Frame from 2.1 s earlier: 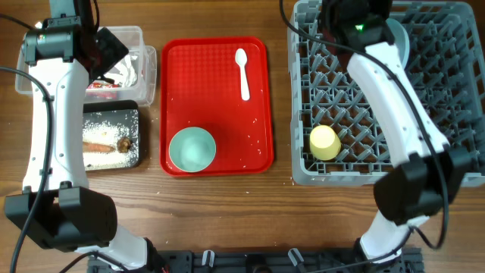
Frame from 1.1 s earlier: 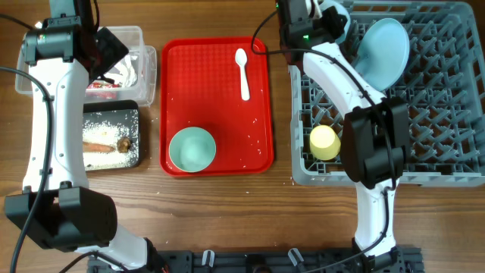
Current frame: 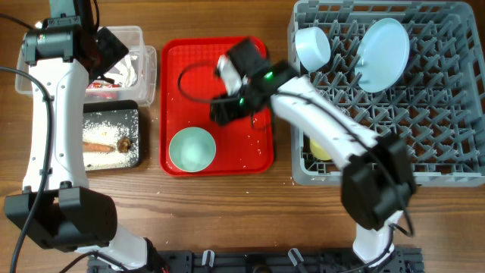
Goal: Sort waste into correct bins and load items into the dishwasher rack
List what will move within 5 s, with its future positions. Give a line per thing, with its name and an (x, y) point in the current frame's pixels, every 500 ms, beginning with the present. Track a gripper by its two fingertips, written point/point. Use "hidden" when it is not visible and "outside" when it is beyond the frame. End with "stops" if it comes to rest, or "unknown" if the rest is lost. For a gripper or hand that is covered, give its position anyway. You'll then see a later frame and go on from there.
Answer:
mint green bowl: (192, 149) (196, 143) (265, 107) (343, 68) (344, 71) (335, 78) hidden (318, 95) stops
white plastic spoon: hidden (242, 74) (242, 74) (242, 74) (242, 74) (242, 74) (242, 74) (242, 74) (242, 74) (247, 76) (264, 79)
robot's right gripper: (212, 119)/(233, 112) (217, 144)/(219, 144) (273, 84)/(274, 84) (367, 61)/(367, 61) (355, 69)/(356, 69) (314, 100)/(343, 80) (230, 63)/(266, 49) (240, 52)/(255, 51) (240, 68)/(247, 69) (235, 71)/(236, 72) (258, 71)/(259, 71)

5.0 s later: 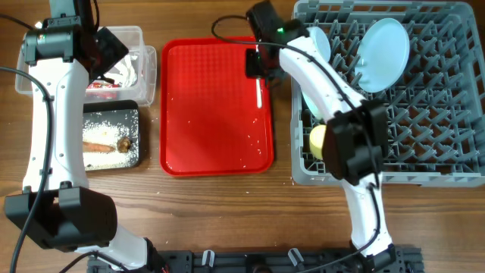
white plastic spoon: (258, 79) (360, 78) (352, 105) stops
robot's left gripper: (81, 81)/(113, 54) (81, 81)/(113, 54) (81, 81)/(113, 54) (81, 81)/(113, 54) (81, 81)/(113, 54) (80, 81)/(113, 54) (80, 81)/(113, 54) (80, 81)/(113, 54) (80, 82)/(113, 55) (72, 52)/(118, 35) (109, 130)/(151, 127)
robot's right gripper: (258, 73)/(258, 73) (359, 63)/(359, 63) (351, 87)/(365, 88) (348, 72)/(397, 74) (355, 51)/(407, 48) (337, 121)/(381, 112) (331, 144)/(372, 135) stops

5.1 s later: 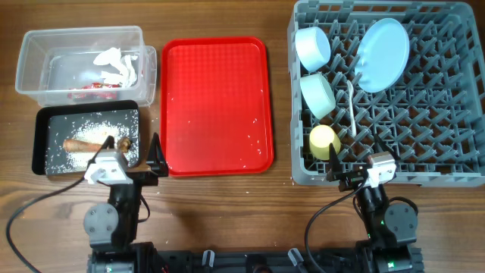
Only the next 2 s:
robot's left gripper: (113, 136)/(155, 134) (121, 145)/(160, 143) stops

